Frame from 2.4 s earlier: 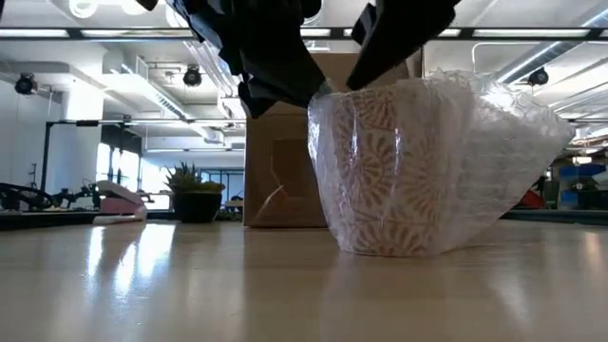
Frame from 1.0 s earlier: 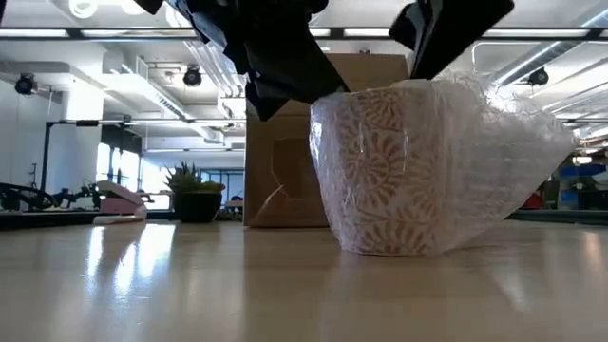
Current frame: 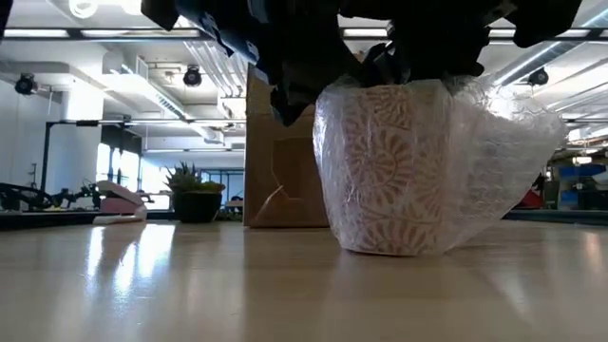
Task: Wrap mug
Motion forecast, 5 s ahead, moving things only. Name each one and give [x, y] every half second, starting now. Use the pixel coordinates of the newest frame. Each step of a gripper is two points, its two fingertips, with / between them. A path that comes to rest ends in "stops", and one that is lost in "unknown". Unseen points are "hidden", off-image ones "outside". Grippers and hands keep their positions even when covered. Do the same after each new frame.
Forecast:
patterned ceramic mug: [397, 169] [400, 170] [403, 171] [404, 170] [404, 171] [406, 136] [408, 92] [410, 48] [347, 10] [354, 24] hidden
bubble wrap sheet: [431, 161] [433, 161] [435, 161] [438, 161] [440, 164] [434, 129] [425, 84] [416, 40] [345, 9] [351, 22] hidden
left gripper: [370, 93]/[356, 99] [374, 97]/[361, 102] [378, 101]/[365, 106] [379, 101]/[366, 106] [379, 101]/[366, 105] [362, 79]/[349, 84] [341, 52]/[328, 58] [319, 26]/[308, 31] [308, 69]/[299, 69] [307, 96]/[300, 94] [302, 107]/[295, 105]
right gripper: [426, 112]/[399, 104] [429, 110]/[404, 103] [432, 109]/[409, 102] [414, 54]/[404, 49] [444, 86]/[410, 89] outside outside outside outside [358, 37]/[346, 34] [357, 73]/[340, 72]

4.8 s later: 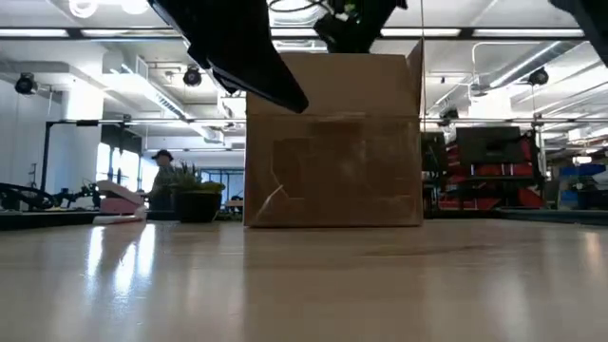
left gripper: [304, 109]/[297, 107] [298, 103]/[292, 101] [293, 96]/[286, 95] [264, 57]/[251, 64] [209, 31]/[174, 73] [182, 42]/[132, 95] [186, 50]/[137, 101] [184, 55]/[137, 103] [171, 70]/[126, 117] [159, 85]/[114, 131] [161, 101]/[114, 141]
right gripper: [347, 85]/[335, 82] [372, 56]/[348, 56] [397, 28]/[361, 31] [433, 26]/[404, 33] [449, 70]/[472, 83] [463, 95]/[511, 125] [462, 112]/[515, 144] [468, 119]/[509, 149] [466, 124]/[505, 152] [464, 129]/[502, 156] [464, 134]/[502, 158]

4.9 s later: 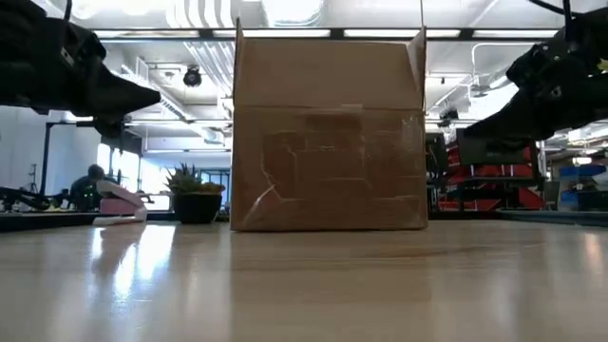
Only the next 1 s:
left gripper: [161, 97]/[114, 139] [163, 118]/[116, 149] [164, 135]/[114, 158]

